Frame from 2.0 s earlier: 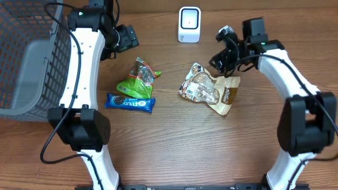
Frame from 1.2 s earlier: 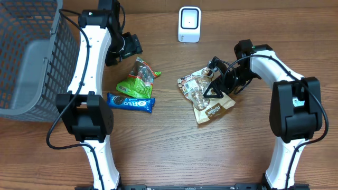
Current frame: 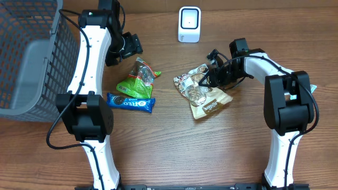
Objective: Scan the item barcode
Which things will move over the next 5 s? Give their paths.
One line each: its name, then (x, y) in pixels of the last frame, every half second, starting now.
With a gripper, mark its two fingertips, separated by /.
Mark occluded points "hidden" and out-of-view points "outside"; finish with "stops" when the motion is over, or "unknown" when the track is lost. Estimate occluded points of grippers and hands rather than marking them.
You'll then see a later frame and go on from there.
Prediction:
beige and clear snack pouch: (202, 92) (202, 80) (206, 55) (221, 42) (220, 42) (217, 38) (213, 21) (209, 16) (205, 19) (200, 22) (202, 24)
robot's right gripper: (200, 85)/(201, 85) (202, 72)/(202, 72) (204, 44)/(204, 44) (222, 27)/(222, 27) (221, 30)/(221, 30) (215, 22)/(215, 22) (216, 10)/(216, 10) (205, 6)/(205, 6) (201, 10)/(201, 10) (200, 19)/(200, 19) (203, 17)/(203, 17)

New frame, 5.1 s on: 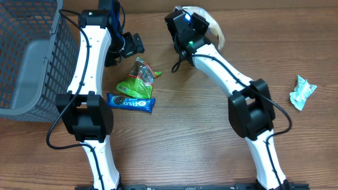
beige and clear snack pouch: (203, 24) (275, 29) (314, 70) (311, 67) (314, 59) stops
green Haribo candy bag: (138, 81) (138, 81) (138, 81) (138, 81) (138, 81) (138, 81) (138, 81) (138, 81) (137, 81) (137, 79) (170, 85)
robot's left gripper: (118, 63)/(141, 52) (118, 63)/(141, 52) (118, 63)/(141, 52) (118, 63)/(141, 52) (118, 63)/(141, 52) (118, 63)/(141, 52) (90, 43)/(120, 33) (66, 39)/(100, 26) (70, 40)/(104, 28) stops
robot's right gripper: (204, 22)/(204, 22) (286, 11)/(286, 11) (331, 65)/(331, 65) (319, 58)/(326, 67) (269, 28)/(278, 34) (197, 42)/(209, 46) (168, 56)/(182, 59) (134, 82)/(149, 82) (136, 89)/(147, 89) (147, 88)/(147, 88) (190, 92)/(194, 93)

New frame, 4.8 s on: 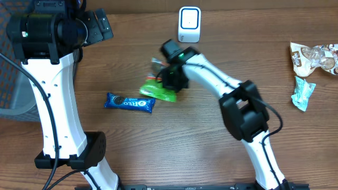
green Haribo candy bag: (160, 82) (186, 88) (186, 88) (193, 86) (202, 72) (200, 60) (198, 57) (193, 51) (199, 71) (200, 81) (200, 86)
robot's right gripper: (172, 90)/(172, 90) (193, 83)/(205, 82) (179, 79)/(198, 83) (187, 87)/(190, 88) (201, 69)/(201, 69) (204, 48)/(204, 48) (204, 50)/(204, 50) (199, 45)/(199, 45) (198, 72)/(198, 72) (197, 81)/(212, 78) (214, 86)/(224, 92)

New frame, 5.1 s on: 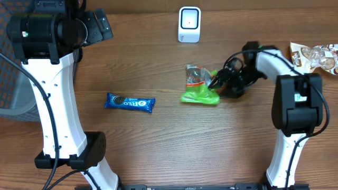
green Haribo candy bag: (200, 87) (194, 87) (196, 85) (191, 87) (209, 72) hidden hidden (208, 75) stops
robot's right gripper: (208, 89)/(218, 95) (202, 77)/(209, 84) (199, 66)/(208, 75) (196, 74)/(197, 74) (213, 60)/(213, 60) (217, 15)/(217, 15) (219, 32)/(219, 32) (197, 67)/(203, 62) (188, 66)/(207, 56) (224, 64)/(240, 72) (215, 69)/(227, 81)

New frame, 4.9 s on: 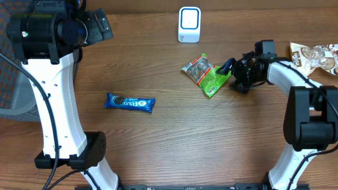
green Haribo candy bag: (208, 75) (200, 74) (195, 71) (202, 46) (208, 21) (209, 11) (199, 14) (191, 16) (196, 11) (192, 20) (210, 38)
robot's right gripper: (216, 72)/(228, 85) (203, 66)/(213, 74) (203, 75)/(204, 75) (217, 63)/(217, 63) (212, 13)/(212, 13) (208, 12)/(208, 12) (199, 17)/(199, 17) (194, 16)/(194, 16) (199, 11)/(199, 11) (200, 12)/(200, 12) (188, 34)/(188, 34)

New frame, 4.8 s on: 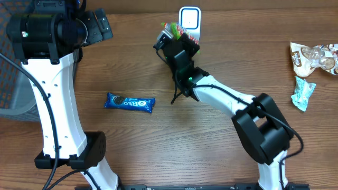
green Haribo candy bag: (182, 36) (252, 41) (320, 52) (323, 73) (326, 91) stops
blue Oreo pack: (130, 103) (130, 103) (130, 103) (130, 103) (130, 103) (130, 103) (130, 103) (128, 102) (129, 100) (135, 95) (148, 88)
robot's right gripper: (185, 37)/(185, 37) (245, 19)/(245, 19) (325, 59)/(325, 59) (320, 60)/(329, 75) (234, 38)/(246, 45) (153, 87)/(167, 84) (137, 115)/(147, 103) (136, 108)/(143, 99) (139, 105)/(143, 100) (140, 101)/(142, 99) (162, 94)/(163, 94)

